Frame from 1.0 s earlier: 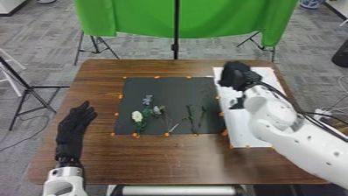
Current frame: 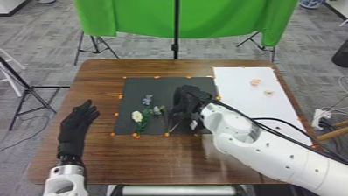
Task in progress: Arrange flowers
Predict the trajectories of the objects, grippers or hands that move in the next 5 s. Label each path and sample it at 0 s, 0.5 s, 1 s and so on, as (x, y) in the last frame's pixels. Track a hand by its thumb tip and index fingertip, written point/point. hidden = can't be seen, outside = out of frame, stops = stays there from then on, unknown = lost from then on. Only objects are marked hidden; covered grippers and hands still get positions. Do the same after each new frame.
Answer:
small peach flower bud: (269, 93) (269, 93) (269, 93) hidden (251, 85) (219, 90) (197, 102) (198, 108) stops
right hand: (171, 111)/(175, 107) (182, 91)/(185, 83) (264, 76)/(271, 69) (266, 90)/(269, 85) (257, 91)/(259, 87) (220, 91)/(220, 87) (197, 103)/(197, 99) (197, 102)/(199, 96) (206, 81)/(212, 74) (235, 75)/(243, 68) (248, 85)/(253, 79)

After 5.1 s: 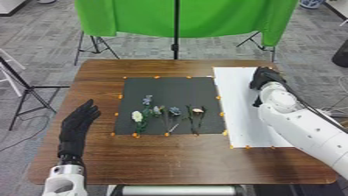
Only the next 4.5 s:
pink rose head: hidden (243, 82) (223, 94) (214, 108) (212, 118) stops
left hand: (100, 112)/(97, 107) (101, 113)/(98, 107) (101, 112)/(98, 107) (101, 113)/(98, 107) (102, 112)/(100, 107) (104, 113)/(102, 108) (102, 110)/(100, 105) (97, 102)/(95, 97) (100, 104)/(98, 98) (102, 106)/(101, 100)
right hand: (250, 87)/(254, 82) (242, 84)/(245, 80) (221, 96)/(223, 91) (212, 110)/(214, 105) (208, 115)/(213, 111) (214, 101)/(220, 94) (234, 82)/(233, 74) (242, 91)/(245, 81) (241, 92)/(246, 81) (239, 94)/(243, 83)

